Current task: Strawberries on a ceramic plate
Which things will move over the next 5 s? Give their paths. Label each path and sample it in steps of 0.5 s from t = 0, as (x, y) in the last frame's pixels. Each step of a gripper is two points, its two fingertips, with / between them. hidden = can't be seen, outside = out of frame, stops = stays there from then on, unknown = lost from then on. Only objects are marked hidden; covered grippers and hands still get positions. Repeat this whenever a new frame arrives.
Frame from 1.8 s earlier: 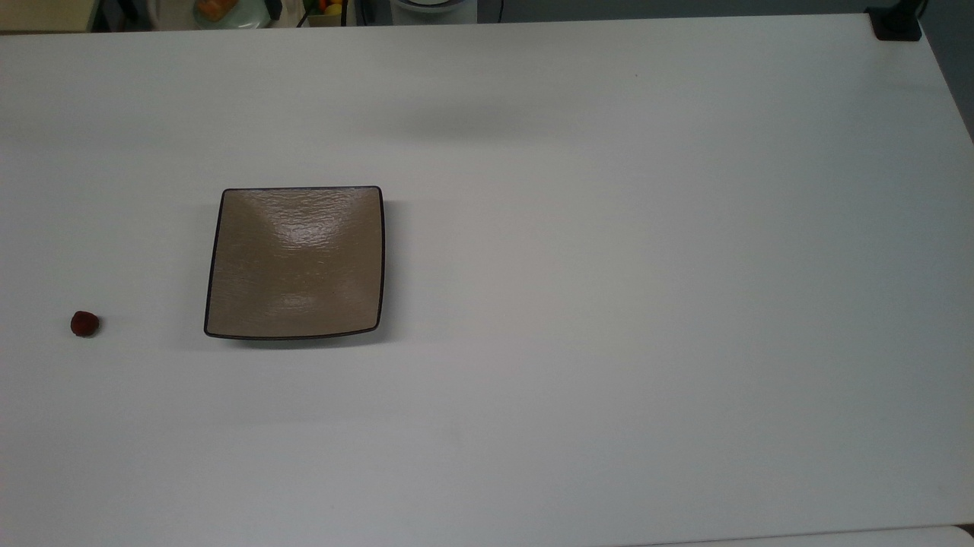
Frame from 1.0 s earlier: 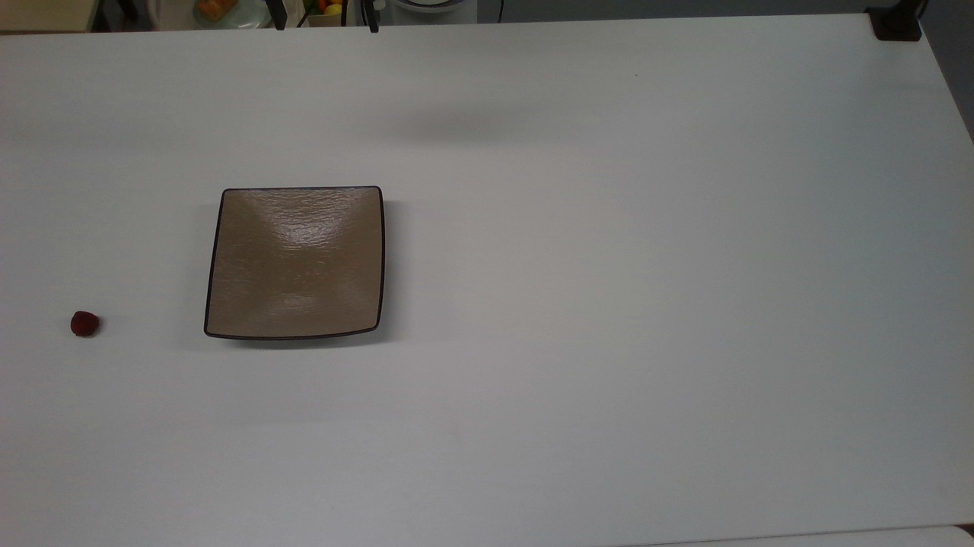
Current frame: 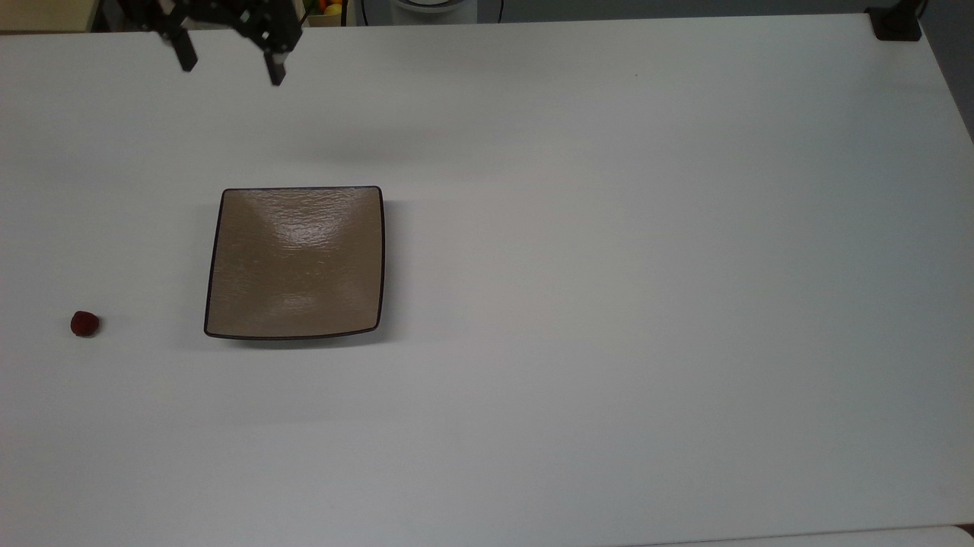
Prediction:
gripper: (193, 69)/(274, 82) (126, 117)/(204, 134) (66, 143)/(146, 158) (12, 181)/(88, 199) (25, 240)/(97, 258) (23, 271)/(83, 288) (36, 297)/(79, 309) (51, 304)/(94, 315) (60, 310)/(103, 321) (69, 321)/(106, 328) (74, 323)/(98, 328)

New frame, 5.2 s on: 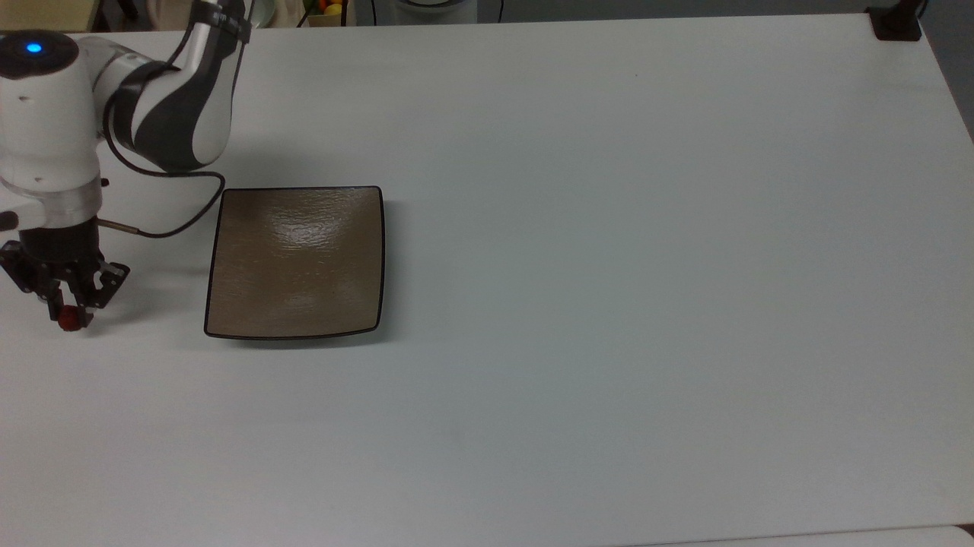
red strawberry: (70, 318) (96, 216) (175, 153) (263, 182) (288, 212) (288, 244) (288, 262) stops
gripper: (60, 316)/(85, 322) (80, 220)/(107, 223) (164, 156)/(191, 153) (264, 179)/(289, 174) (275, 220)/(299, 218) (277, 251)/(301, 250) (275, 265)/(299, 264) (256, 263)/(316, 261) (248, 200)/(324, 202) (252, 88)/(333, 92) (294, 16)/(379, 14)

